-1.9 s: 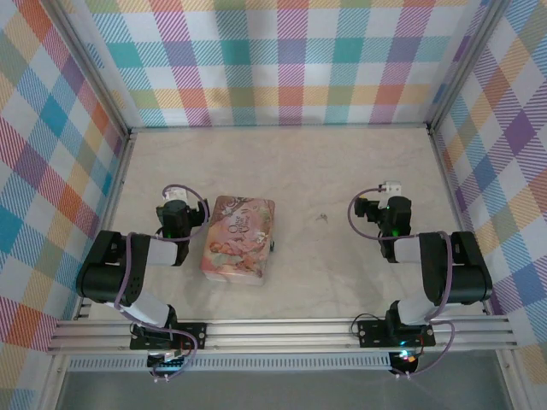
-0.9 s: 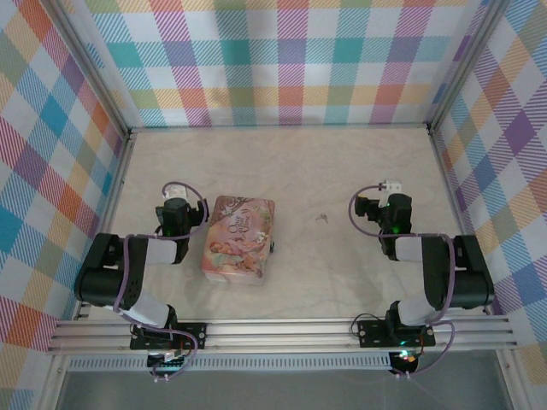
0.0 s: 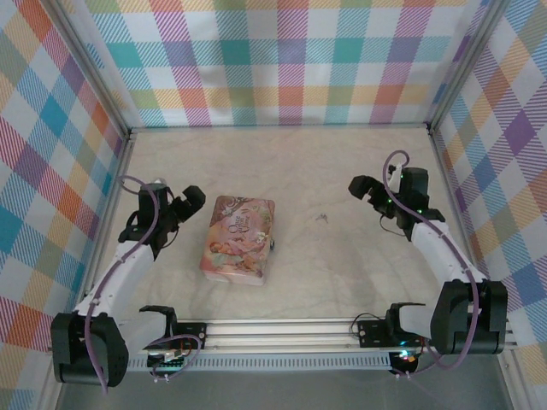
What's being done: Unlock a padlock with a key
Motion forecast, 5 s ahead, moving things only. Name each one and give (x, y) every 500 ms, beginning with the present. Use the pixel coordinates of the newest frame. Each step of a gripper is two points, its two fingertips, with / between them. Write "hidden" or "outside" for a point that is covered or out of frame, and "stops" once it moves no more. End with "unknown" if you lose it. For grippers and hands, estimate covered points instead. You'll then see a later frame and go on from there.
pink illustrated tin box: (238, 239) (238, 239) (254, 234) (257, 233) (260, 231) (262, 224) (264, 212) (264, 206) stops
small blue padlock: (272, 246) (272, 246) (282, 251) (285, 252) (285, 251) (274, 251) (267, 240) (267, 232) stops
robot's left gripper: (172, 208)/(196, 192) (204, 217)/(224, 204) (241, 194)/(261, 186) (208, 211)/(235, 200) (220, 250)/(244, 236) (218, 229)/(244, 215) (220, 197)/(246, 185) (222, 190)/(247, 178) (207, 193)/(233, 181) (229, 209)/(254, 203) (249, 222)/(274, 220)
robot's right gripper: (356, 183)/(377, 195) (324, 209)/(345, 218) (304, 223)/(326, 230) (297, 200)/(321, 205) (284, 195)/(304, 198) (288, 209)/(304, 212) (287, 205)/(305, 208) (287, 202)/(307, 206) (294, 201)/(315, 205) (318, 196)/(341, 197) (320, 204)/(337, 203)

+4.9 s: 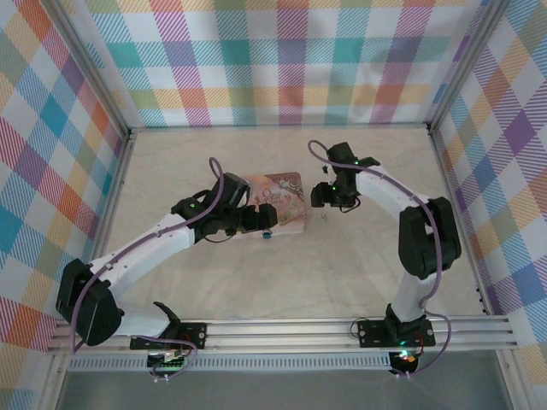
small silver keys: (322, 218) (322, 218) (322, 218) (322, 218) (322, 218) hidden hidden hidden (314, 182) (297, 173) (296, 173)
robot's left gripper: (246, 219)/(272, 217) (254, 226)/(280, 225) (255, 228)/(281, 226) (255, 229)/(281, 227) (257, 229)/(282, 226) (257, 230)/(283, 228) (256, 230)/(282, 227) (255, 215)/(282, 211) (257, 184)/(278, 180) (279, 162)/(291, 163) (289, 167)/(295, 170)
robot's right gripper: (320, 201)/(339, 201) (322, 210)/(334, 209) (322, 211)/(332, 210) (322, 212)/(332, 211) (323, 212)/(332, 211) (324, 214)/(324, 214) (325, 216)/(326, 216) (327, 193)/(328, 193) (317, 168)/(318, 168) (304, 166)/(304, 166) (298, 166)/(298, 166)

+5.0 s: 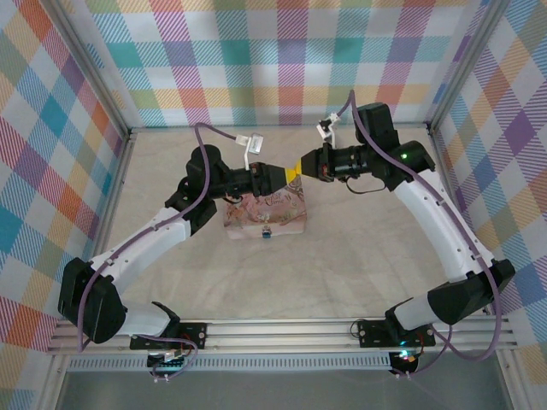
robot's left gripper: (289, 167)/(295, 170) (295, 172)/(299, 176) (293, 172)/(296, 175) (290, 170)/(296, 175) (296, 172)/(301, 176) (297, 173)/(299, 176) (298, 175)/(298, 176) (294, 172)/(301, 177) (300, 175)/(304, 179) stops

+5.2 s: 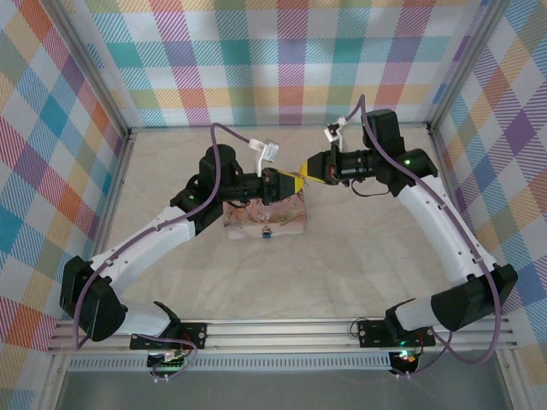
small silver keys: (303, 179) (302, 179) (305, 180) (306, 181) (307, 186) (306, 191) (306, 192) (307, 193) (307, 191) (311, 179) (316, 168)
robot's left gripper: (300, 177)/(302, 178) (300, 175)/(303, 177) (301, 175)/(302, 176) (302, 177)/(302, 177) (303, 182)/(303, 182) (305, 185)/(305, 185) (305, 186)/(305, 186) (305, 187)/(305, 187) (298, 183)/(302, 187) (275, 173)/(291, 176) (262, 180)/(281, 172)
robot's right gripper: (303, 168)/(303, 168) (302, 168)/(303, 168) (303, 168)/(303, 169) (302, 168)/(307, 171) (316, 171)/(321, 173) (308, 179)/(312, 179) (306, 185)/(307, 184) (307, 184)/(307, 184) (308, 183)/(308, 183) (317, 168)/(317, 168) (329, 157)/(330, 157)

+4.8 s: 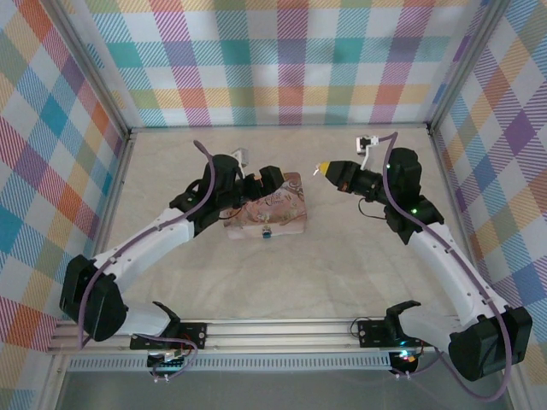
small silver keys: (317, 170) (315, 166) (313, 165) (313, 168) (310, 175) (304, 186) (298, 197) (296, 202) stops
robot's left gripper: (255, 182)/(279, 173) (290, 164)/(295, 160) (308, 160)/(308, 159) (308, 160)/(308, 159) (305, 169)/(305, 169) (282, 202)/(282, 202) (287, 204)/(287, 204) (290, 200)/(290, 200) stops
robot's right gripper: (326, 162)/(326, 162) (329, 158)/(329, 158) (324, 157)/(324, 157) (324, 155)/(324, 155) (330, 170)/(338, 175) (319, 188)/(339, 193) (302, 187)/(307, 187) (301, 189)/(303, 189) (299, 196)/(300, 196) stops

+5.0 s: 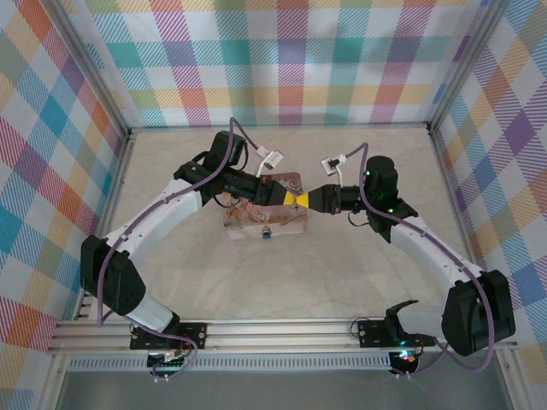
pink illustrated tin box: (264, 206) (264, 206) (264, 206) (264, 206) (265, 205) (271, 202) (282, 195) (282, 195) (282, 195) (287, 194) (291, 194)
small blue padlock: (267, 232) (267, 232) (267, 232) (267, 232) (268, 232) (272, 228) (279, 221) (279, 221) (279, 221) (283, 221) (286, 220)
small silver keys: (296, 202) (295, 202) (297, 200) (314, 196) (325, 196) (330, 198) hidden hidden hidden hidden hidden
robot's left gripper: (292, 198)/(292, 198) (291, 198)/(292, 198) (291, 193)/(294, 194) (236, 191)/(256, 189) (215, 214)/(241, 205) (230, 200)/(254, 192) (234, 189)/(257, 181) (239, 221)/(263, 221) (261, 222)/(284, 227) (273, 220)/(296, 229) (287, 220)/(304, 230)
robot's right gripper: (298, 196)/(299, 195) (299, 198)/(299, 198) (302, 194)/(302, 194) (317, 184)/(318, 184) (335, 191)/(335, 191) (337, 195)/(338, 195) (336, 188)/(336, 188) (317, 143)/(317, 143) (311, 152)/(311, 152) (308, 159)/(309, 159) (305, 160)/(306, 160)

